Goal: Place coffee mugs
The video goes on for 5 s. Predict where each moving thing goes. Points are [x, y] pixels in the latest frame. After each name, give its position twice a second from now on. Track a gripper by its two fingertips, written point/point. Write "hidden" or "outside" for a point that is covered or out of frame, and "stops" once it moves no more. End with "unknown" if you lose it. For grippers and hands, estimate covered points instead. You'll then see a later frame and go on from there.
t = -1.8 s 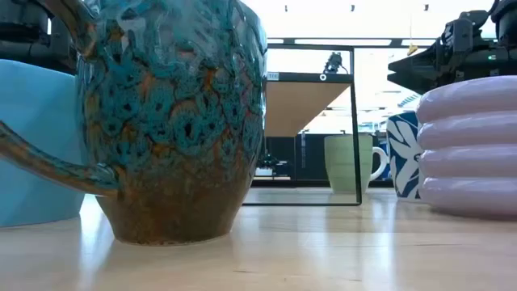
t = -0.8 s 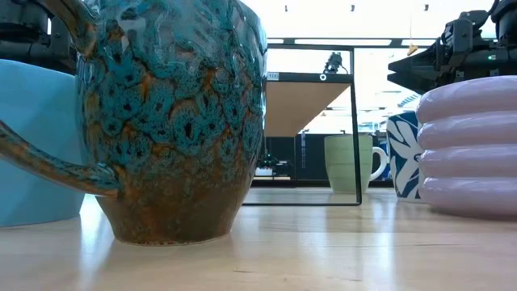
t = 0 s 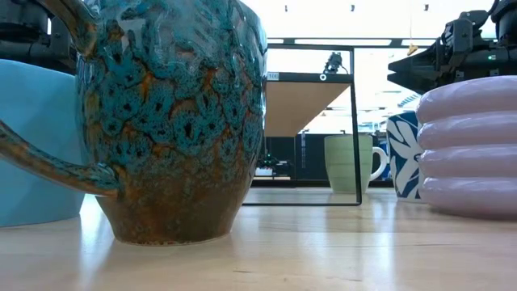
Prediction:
robot's left gripper: [160, 72]/[156, 66] [159, 54]/[155, 43] [170, 57]/[169, 46] [176, 90]/[179, 83] [164, 106]/[169, 103] [162, 127]/[167, 124] [158, 146]/[161, 146] [153, 154]/[154, 154] [173, 104]/[173, 103] [214, 80]/[214, 80] [228, 94]/[227, 94]
robot's right gripper: [387, 68]/[386, 77] [389, 53]/[387, 63] [399, 21]/[396, 34] [383, 36]/[382, 45] [375, 37]/[373, 46] [377, 34]/[373, 42] [377, 33]/[373, 41] [377, 33]/[373, 41] [377, 32]/[374, 40] [374, 34]/[371, 42] [373, 34]/[369, 42]

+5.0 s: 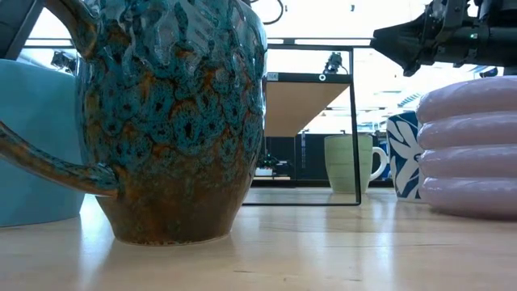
robot's left gripper: [228, 94]/[227, 94] [231, 95]/[229, 95] [236, 93]/[234, 94] [244, 90]/[240, 92] [243, 90]/[238, 93] [242, 89]/[238, 92] [241, 79]/[237, 83] [248, 37]/[244, 37] [187, 36]/[180, 21] [119, 36]/[111, 17] [72, 5]/outside
robot's right gripper: [373, 34]/[369, 42] [372, 35]/[369, 43] [372, 35]/[369, 43] [372, 35]/[369, 43] [372, 35]/[369, 43] [372, 35]/[369, 43] [372, 35]/[369, 43] [372, 36]/[369, 44] [373, 32]/[370, 39] [374, 27]/[371, 33] [376, 18]/[374, 23]

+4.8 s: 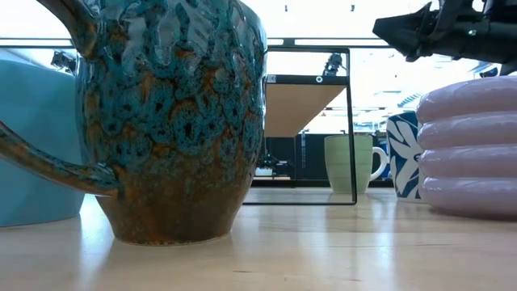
light blue mug: [29, 142] [29, 142] [29, 142] [28, 142] [26, 118] [33, 79] hidden hidden hidden hidden hidden
robot's left gripper: [87, 17]/outside [31, 43]/outside [33, 70]/outside [10, 147]/outside outside [31, 63]/[28, 61] [82, 57]/[80, 55] [125, 50]/[124, 49] [191, 48]/[190, 48] [220, 79]/[219, 79] [223, 91]/[222, 92]
robot's right gripper: [374, 22]/[373, 28] [377, 13]/[377, 18] [379, 9]/[380, 13] [380, 8]/[380, 13] [380, 8]/[380, 13] [378, 10]/[379, 14] [378, 11]/[378, 16] [373, 17]/[371, 23] [369, 31]/[365, 41] [375, 26]/[369, 36] [376, 25]/[370, 36]

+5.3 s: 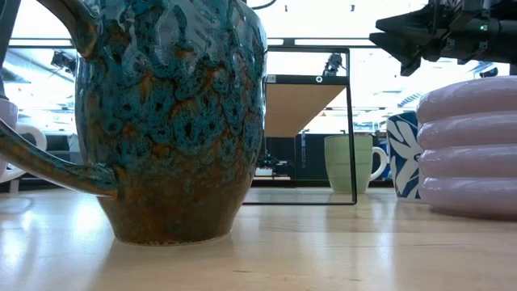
robot's left gripper: [225, 94]/[223, 94] [226, 96]/[224, 96] [229, 96]/[223, 97] [230, 94]/[226, 95] [236, 91]/[233, 93] [247, 86]/[244, 88] [246, 86]/[243, 88] [251, 42]/[248, 44] [222, 36]/[219, 31] [208, 62]/[206, 59] [204, 59]/[202, 56]
robot's right gripper: [375, 25]/[370, 35] [375, 24]/[370, 35] [375, 24]/[370, 35] [376, 23]/[370, 34] [376, 23]/[370, 33] [376, 23]/[370, 33] [376, 23]/[370, 33] [374, 26]/[369, 35] [373, 36]/[368, 45] [343, 78]/[344, 81] [344, 108]/[345, 108]

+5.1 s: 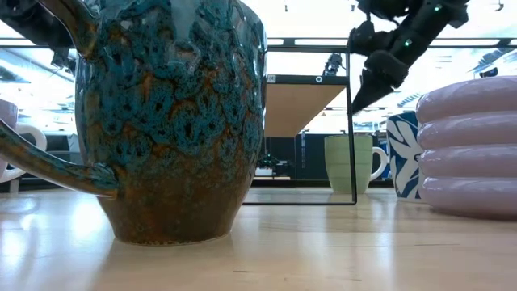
green mug with white handle: [352, 163] [355, 163] [355, 158] [353, 149] [338, 104] [302, 89] hidden hidden hidden hidden hidden
robot's left gripper: [202, 58]/[201, 55] [201, 64]/[200, 60] [200, 66]/[198, 62] [200, 67]/[198, 63] [200, 67]/[198, 63] [199, 71]/[199, 68] stops
robot's right gripper: [350, 115]/[349, 115] [362, 141]/[358, 139] [365, 162]/[362, 161] [355, 146]/[354, 146] [336, 103]/[336, 103] [298, 90]/[297, 90] [288, 101]/[287, 101] [283, 99]/[281, 99] [282, 99]/[278, 97] [275, 94]/[270, 92] [275, 90]/[271, 87]

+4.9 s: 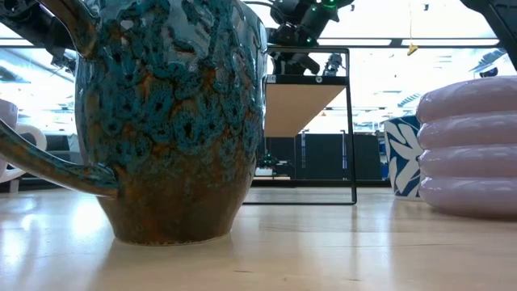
robot's right gripper: [274, 91]/[270, 89] [282, 81]/[278, 77] [301, 78]/[301, 75] [300, 93]/[303, 88] [303, 99]/[306, 95] [297, 102]/[298, 100] [298, 96]/[298, 95] [297, 99]/[297, 99] [296, 96]/[296, 96] [298, 93]/[298, 93] [308, 83]/[308, 83]

